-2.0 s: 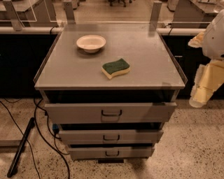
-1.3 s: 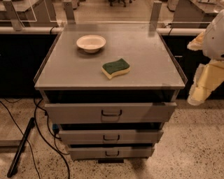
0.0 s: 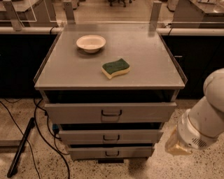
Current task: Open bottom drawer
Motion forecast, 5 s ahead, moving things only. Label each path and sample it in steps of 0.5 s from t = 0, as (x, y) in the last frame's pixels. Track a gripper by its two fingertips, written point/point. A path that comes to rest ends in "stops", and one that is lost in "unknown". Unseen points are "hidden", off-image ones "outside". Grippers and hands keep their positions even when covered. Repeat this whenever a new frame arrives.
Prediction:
robot gripper with yellow fingers: (169, 143)/(167, 150) (183, 132)/(182, 150) (193, 108)/(193, 153) (192, 105)/(190, 165) (182, 124)/(179, 176) (175, 134)/(173, 178) (167, 139)/(168, 178) (159, 137)/(162, 178) (159, 134)/(160, 178) (154, 133)/(155, 178) (151, 136)/(151, 178)

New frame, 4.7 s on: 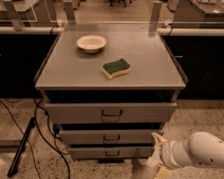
robot gripper with yellow fingers: (152, 133)/(153, 178) (150, 137)/(150, 178) (147, 141)/(147, 178) (146, 145)/(146, 178) (145, 149)/(146, 178) (143, 153)/(145, 178) (142, 155)/(142, 178) (141, 154)/(140, 178) (139, 151)/(137, 178) (137, 149)/(135, 178) (137, 147)/(135, 178)

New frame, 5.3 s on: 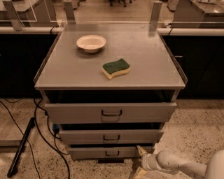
robot gripper with yellow fingers: (137, 146)/(134, 178) (137, 145)/(134, 176) (137, 144)/(133, 173) (136, 144)/(132, 171) (136, 145)/(133, 172) (136, 145)/(133, 172) (137, 146)/(133, 174) (136, 147)/(134, 176) (136, 148)/(135, 178) (137, 149)/(136, 178) (137, 150)/(137, 178)

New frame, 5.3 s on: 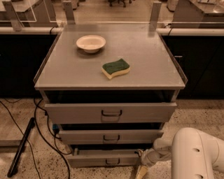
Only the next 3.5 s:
robot gripper with yellow fingers: (138, 150)/(137, 178) (138, 151)/(138, 178) (139, 151)/(138, 178) (137, 153)/(138, 178) (136, 154)/(139, 178) (135, 156)/(139, 178) (136, 159)/(141, 178) (136, 160)/(142, 178)

